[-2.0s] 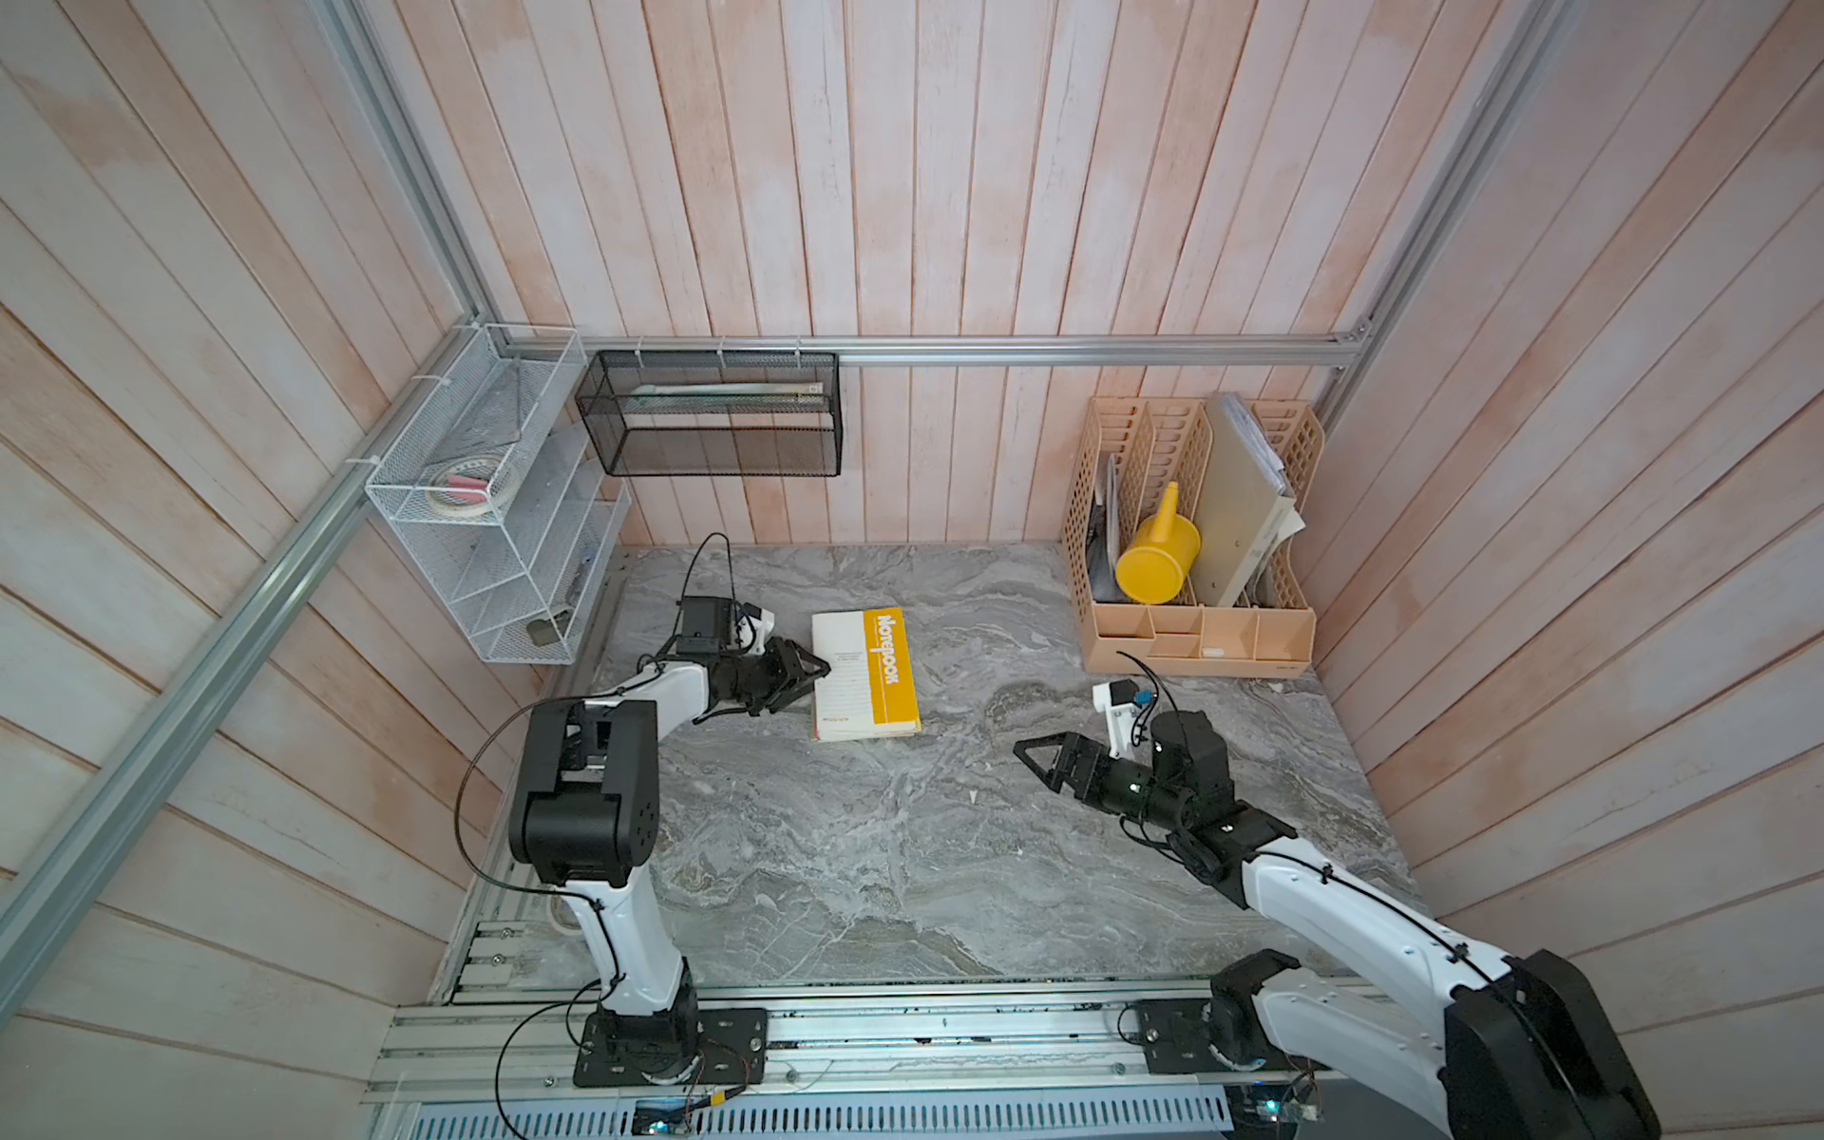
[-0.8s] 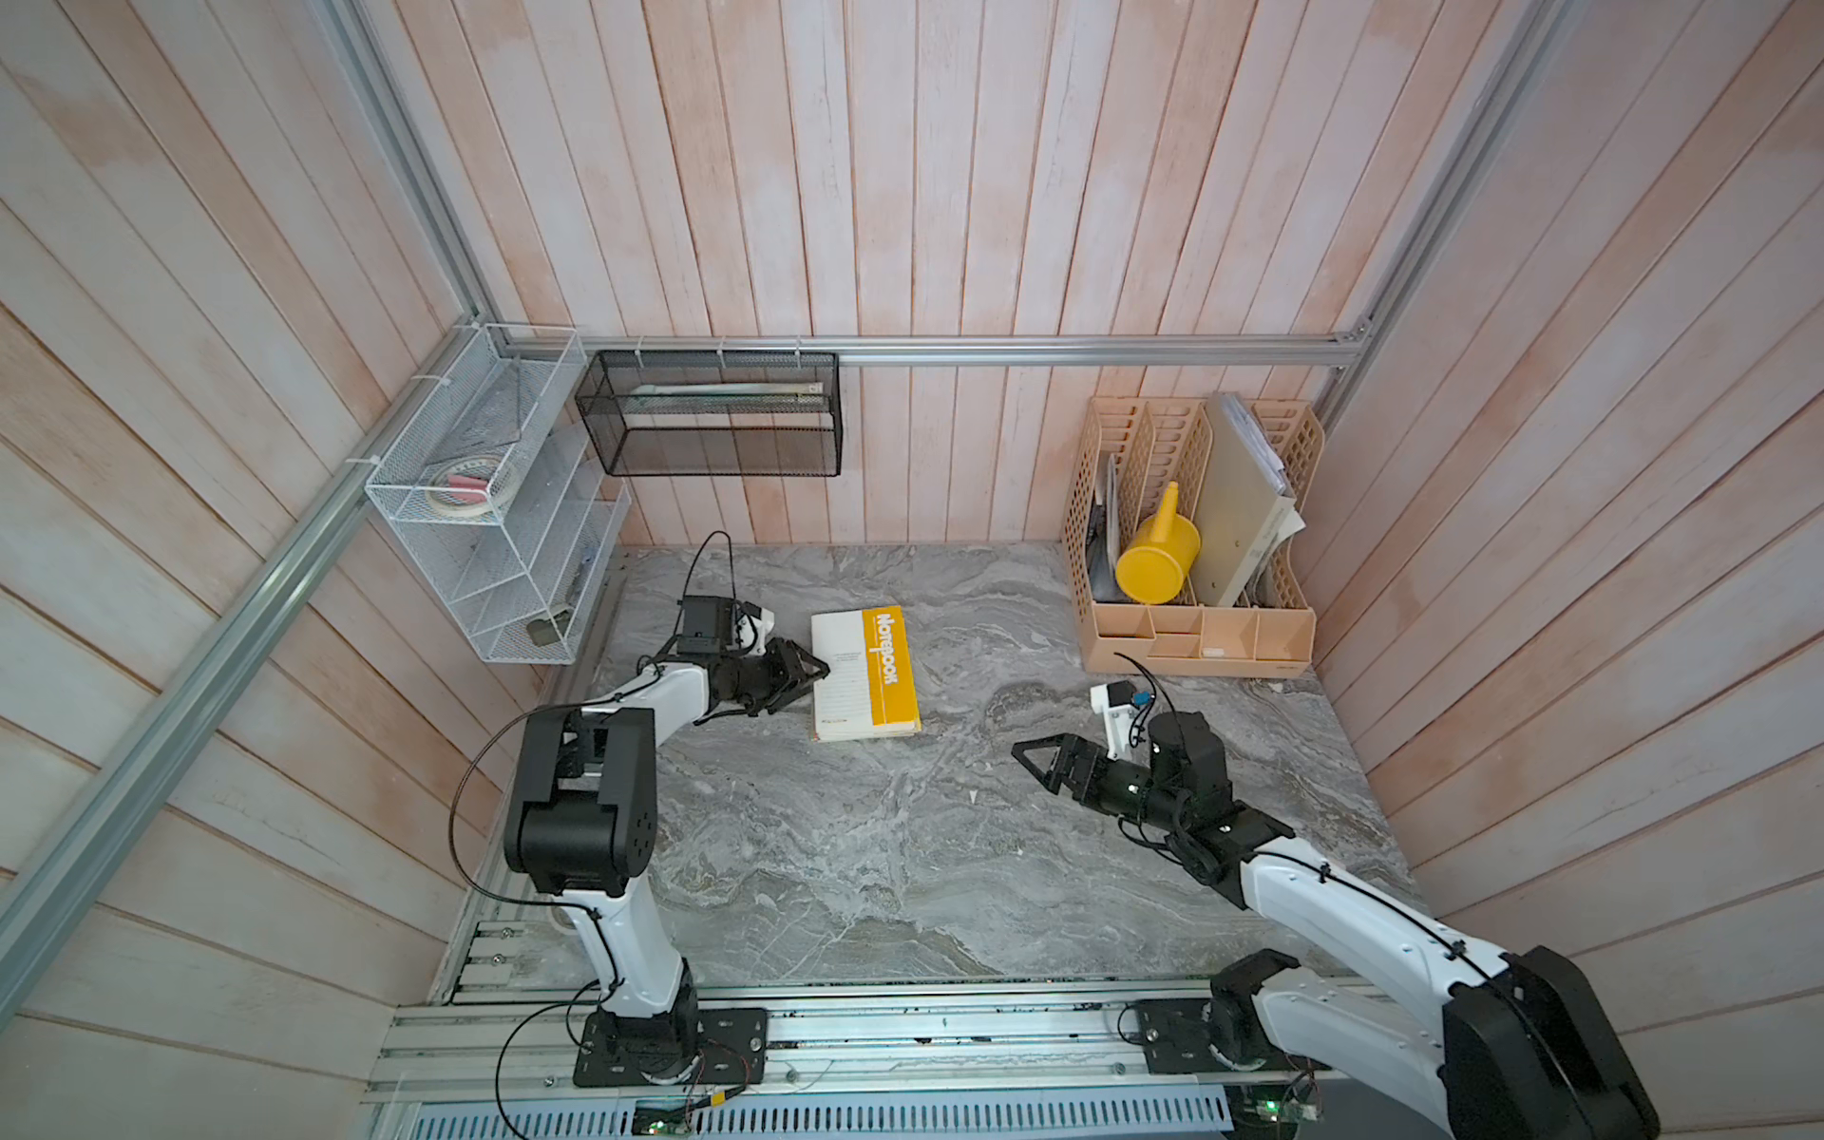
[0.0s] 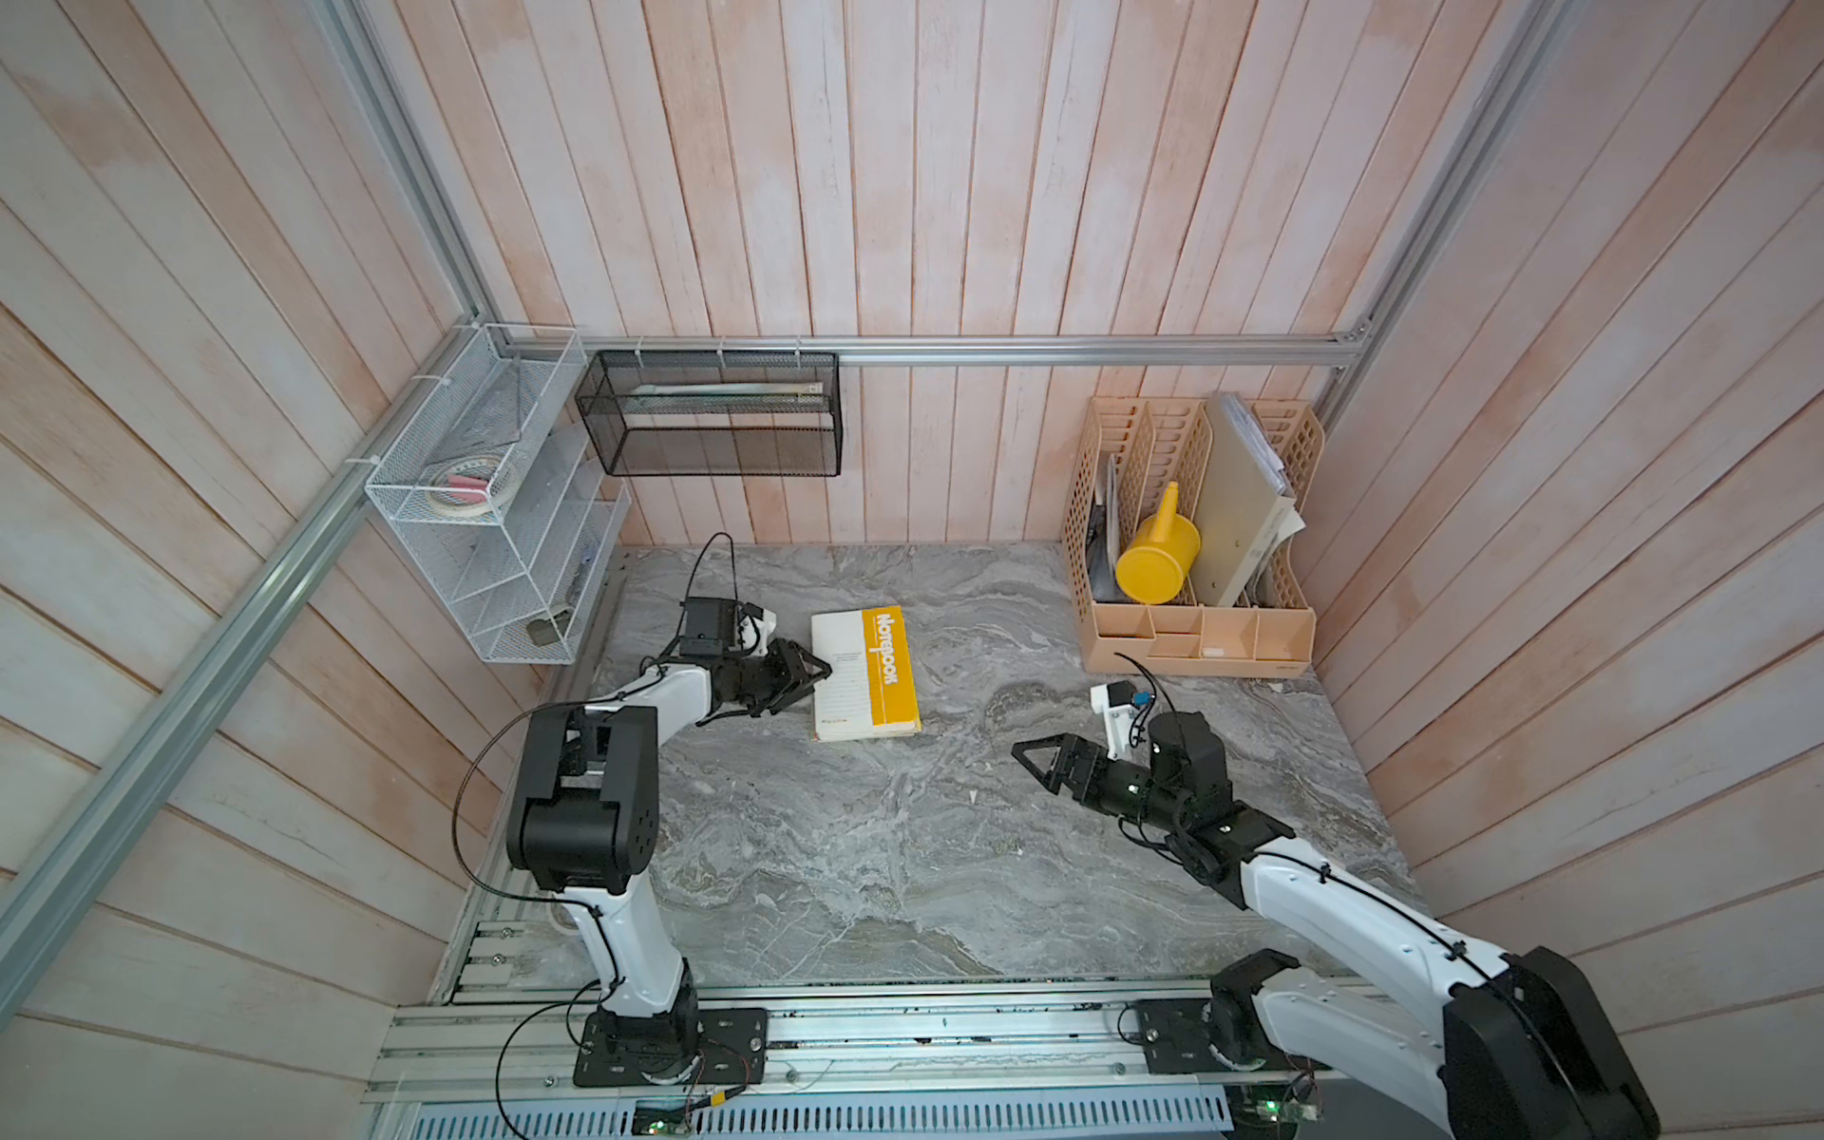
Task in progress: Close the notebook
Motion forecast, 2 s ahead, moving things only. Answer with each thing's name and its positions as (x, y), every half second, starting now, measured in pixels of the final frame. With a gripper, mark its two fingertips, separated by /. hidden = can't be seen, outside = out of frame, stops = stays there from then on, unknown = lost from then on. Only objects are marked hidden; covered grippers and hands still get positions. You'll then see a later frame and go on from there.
robot's left gripper: (815, 685)/(831, 670) (748, 668)/(798, 645) (649, 715)/(715, 688) stops
robot's right gripper: (1015, 750)/(1047, 765) (1042, 734)/(1083, 748) (1127, 700)/(1188, 711) (1161, 722)/(1232, 732) (1175, 686)/(1246, 696)

